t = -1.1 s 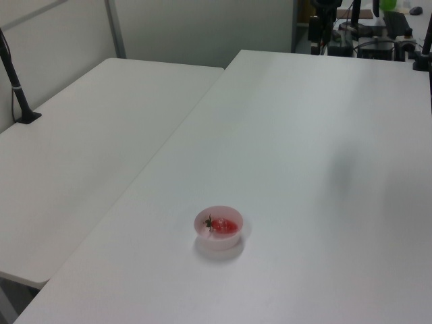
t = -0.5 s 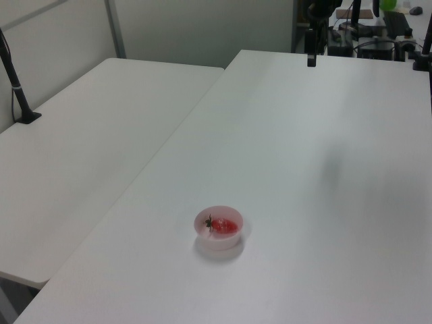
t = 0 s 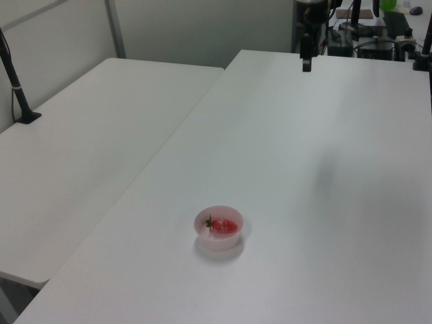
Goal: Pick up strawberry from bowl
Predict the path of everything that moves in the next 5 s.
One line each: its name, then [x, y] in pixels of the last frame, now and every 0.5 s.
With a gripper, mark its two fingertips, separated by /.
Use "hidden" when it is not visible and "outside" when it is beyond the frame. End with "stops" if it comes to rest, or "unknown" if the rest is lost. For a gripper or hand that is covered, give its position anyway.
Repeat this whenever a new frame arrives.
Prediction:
red strawberry: [222, 225] [222, 225] [222, 225] [222, 225] [222, 225] [223, 225] [220, 224] [216, 201] [248, 160] [297, 151] [310, 166]
gripper: [315, 57]/[308, 71] [274, 107]/[270, 125] [241, 178]/[235, 200] [221, 203]/[213, 225] [223, 213]/[217, 233] [223, 222]/[220, 237] [222, 224]/[220, 235] [211, 204]/[208, 215] [248, 153]/[247, 162] [302, 149]/[303, 157] [307, 152]/[308, 168]

